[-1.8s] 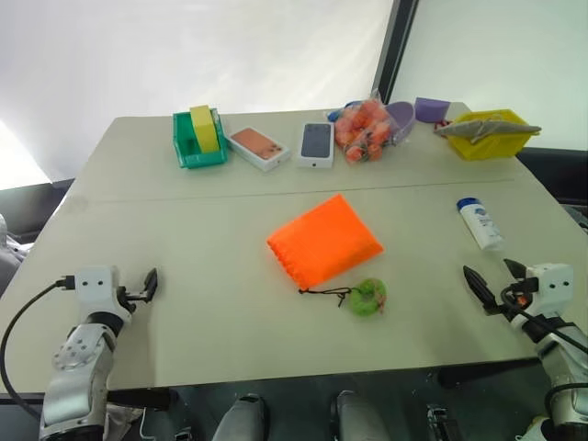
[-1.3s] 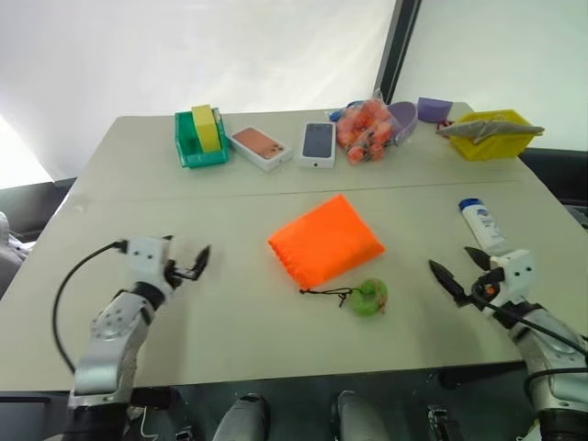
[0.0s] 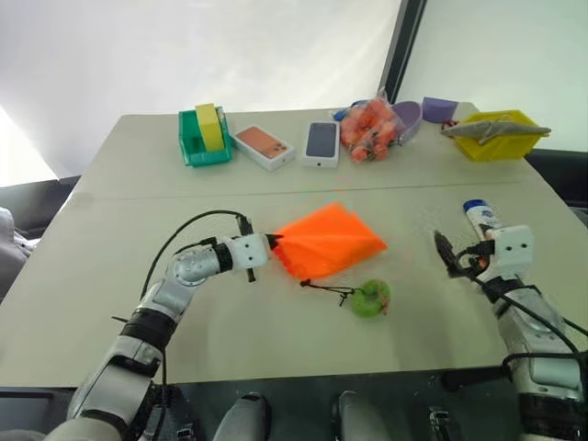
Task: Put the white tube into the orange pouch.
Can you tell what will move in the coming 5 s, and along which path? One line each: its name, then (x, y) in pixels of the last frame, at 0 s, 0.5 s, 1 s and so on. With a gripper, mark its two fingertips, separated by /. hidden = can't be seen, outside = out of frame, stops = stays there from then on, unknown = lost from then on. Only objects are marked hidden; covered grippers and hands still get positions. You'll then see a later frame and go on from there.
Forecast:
white tube with blue cap: (487, 225) (479, 222) (467, 218) (401, 239) (316, 290) (298, 287) (308, 265) (296, 250) (291, 249) stops
orange drawstring pouch: (328, 242) (293, 249) (279, 257) (285, 256) (289, 252) (293, 248) (295, 244) (292, 243) stops
green plush donut keychain: (371, 299) (356, 294) (349, 293) (348, 293) (349, 293) (352, 293) (351, 293) (343, 293) (340, 290) (349, 286) (365, 278)
left gripper: (282, 238)/(283, 235) (250, 259)/(250, 255) (245, 279)/(243, 274) (261, 269)/(257, 264) (272, 269)/(268, 263) (282, 271)/(276, 265) (293, 273)/(286, 268) (287, 270)/(280, 265) (265, 262)/(259, 258) (263, 262)/(252, 250) (277, 263)/(261, 238)
right gripper: (435, 231)/(481, 224) (456, 230)/(496, 226) (451, 228)/(482, 225) (402, 258)/(423, 248) (328, 314)/(346, 292) (306, 307)/(323, 287) (306, 272)/(320, 256) (294, 275)/(316, 252) (310, 298)/(335, 266) (335, 301)/(352, 278) (357, 286)/(366, 281)

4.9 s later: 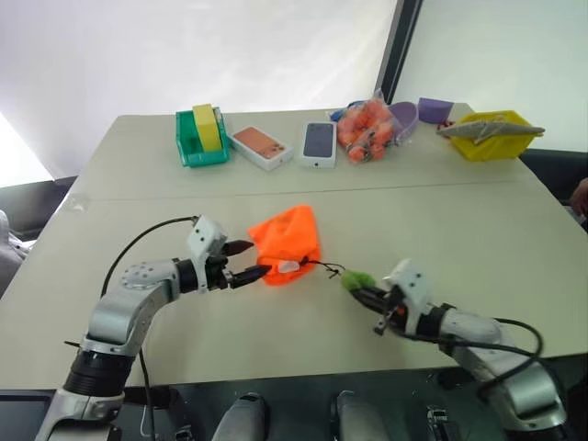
orange drawstring pouch: (287, 244) (293, 245) (295, 247) (300, 251) (301, 254) stops
green plush donut keychain: (358, 282) (392, 262) (398, 260) (411, 256) stops
left gripper: (272, 266)/(254, 243) (300, 247)/(287, 218) (336, 269)/(338, 234) (341, 282)/(347, 250) (350, 285)/(354, 251) (349, 291)/(351, 257) (350, 288)/(350, 261) (351, 277)/(351, 270) (352, 281)/(351, 270) (356, 292)/(352, 267) (356, 284)/(355, 276)
right gripper: (351, 290)/(359, 286) (383, 267)/(392, 263) (389, 266)/(398, 261) (401, 263)/(409, 259) stops

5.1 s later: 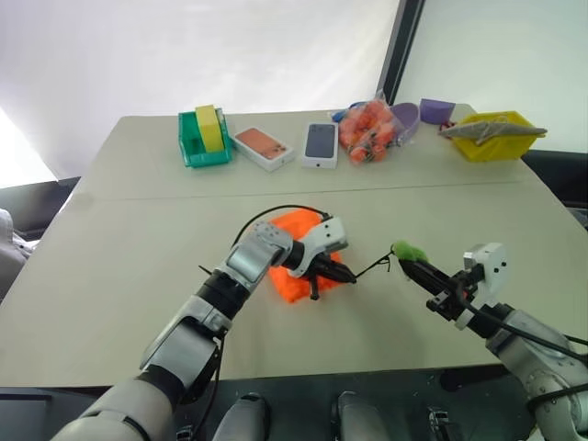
green plush donut keychain: (410, 254) (414, 251) (417, 249) (415, 250) (414, 250) (422, 243) (425, 241) (420, 239) (424, 241) (433, 243) (432, 237)
left gripper: (356, 282)/(356, 277) (361, 277)/(357, 263) (365, 278)/(359, 258) (363, 290)/(359, 271) (357, 296)/(354, 278) (356, 295)/(353, 276) (355, 283)/(350, 262) (355, 269)/(349, 242) (358, 272)/(352, 243) (359, 273)/(353, 247) (362, 268)/(356, 243)
right gripper: (399, 260)/(408, 256) (403, 258)/(412, 254) (406, 256)/(415, 252) (404, 257)/(413, 253) (406, 257)/(416, 252) (415, 250)/(426, 244) (416, 248)/(427, 244) (412, 244)/(422, 242) (418, 244)/(425, 243) (428, 243)/(432, 242) (427, 235)/(432, 234)

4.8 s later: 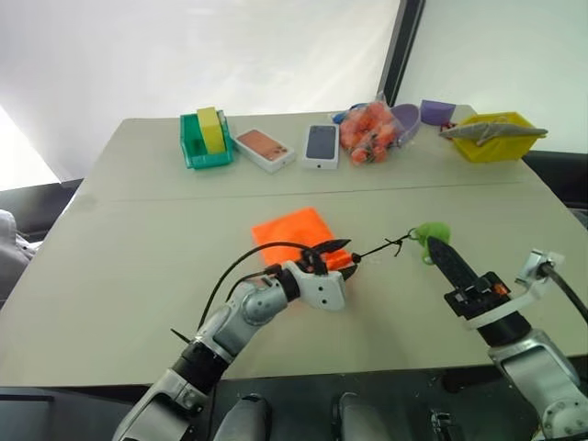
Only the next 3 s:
green plush donut keychain: (433, 239) (432, 235) (432, 234) (434, 232) (445, 228) (446, 240) (407, 266)
left gripper: (358, 265)/(351, 240) (366, 270)/(362, 245) (369, 260)/(364, 240) (365, 256)/(362, 247) (351, 266)/(349, 256) (311, 277)/(308, 267) (284, 299)/(262, 266)
right gripper: (427, 237)/(432, 236) (427, 233)/(432, 232) (427, 232)/(432, 232) (429, 231)/(433, 230) (441, 226)/(446, 225) (446, 238)/(451, 236) (411, 268)/(436, 264)

